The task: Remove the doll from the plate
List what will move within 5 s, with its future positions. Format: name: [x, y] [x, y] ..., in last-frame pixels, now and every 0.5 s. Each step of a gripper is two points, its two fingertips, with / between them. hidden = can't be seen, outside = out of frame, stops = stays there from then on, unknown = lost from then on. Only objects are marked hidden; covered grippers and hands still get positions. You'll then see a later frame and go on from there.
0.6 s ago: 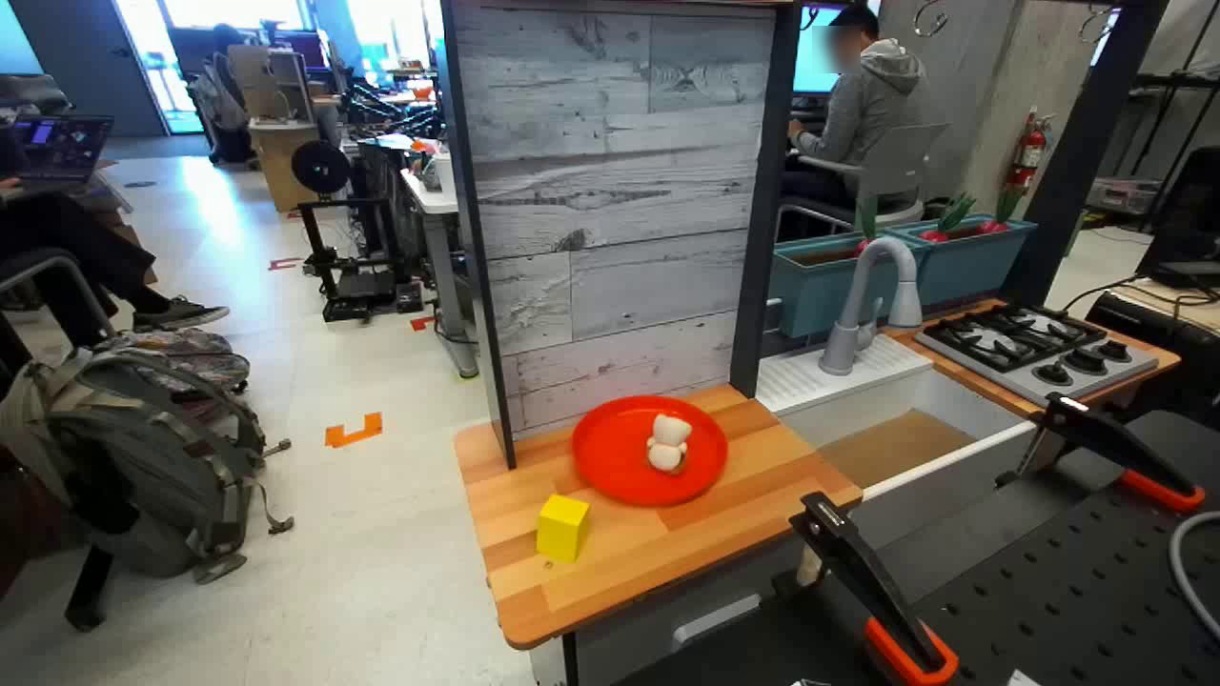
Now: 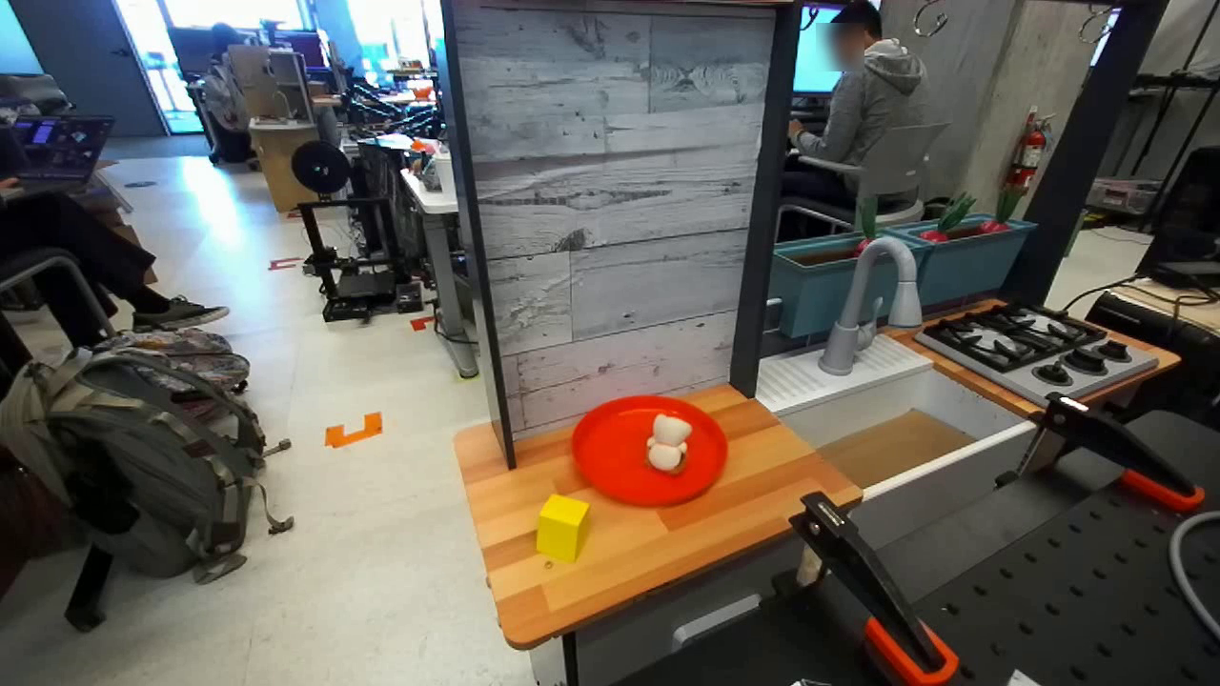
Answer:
white plush doll: [669, 444] [669, 444] [669, 444] [669, 444] [669, 444] [669, 444] [669, 444] [672, 435] [675, 427] [729, 384] [784, 392]
gripper: outside outside/[1183, 48] [1018, 229]/[904, 216] [834, 322]/[739, 315] [755, 378]/[674, 371] [725, 417]/[648, 411] [706, 437]/[642, 433] [680, 437]/[659, 436] [682, 425]/[672, 424] [734, 379]/[724, 379] [794, 389]/[784, 388]

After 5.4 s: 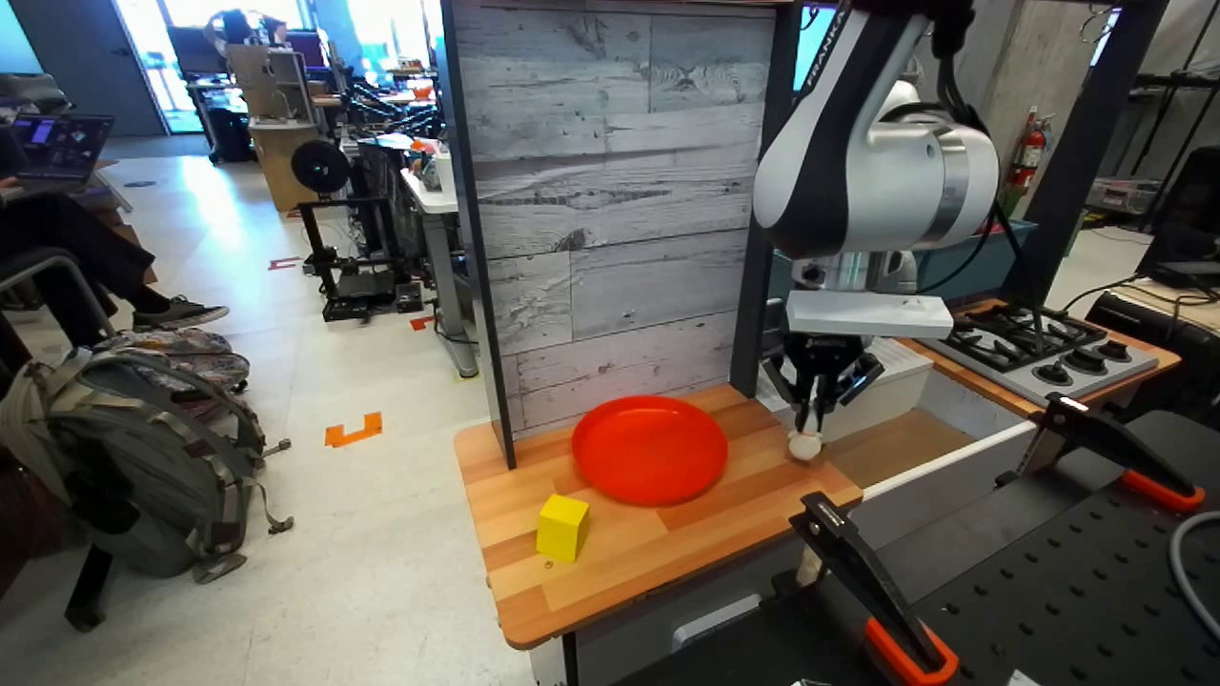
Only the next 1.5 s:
white plush doll: [808, 431] [791, 433] stops
gripper: [813, 428]/[803, 427] [802, 433]/[784, 433] [813, 416]/[755, 414] [813, 379]/[737, 374]

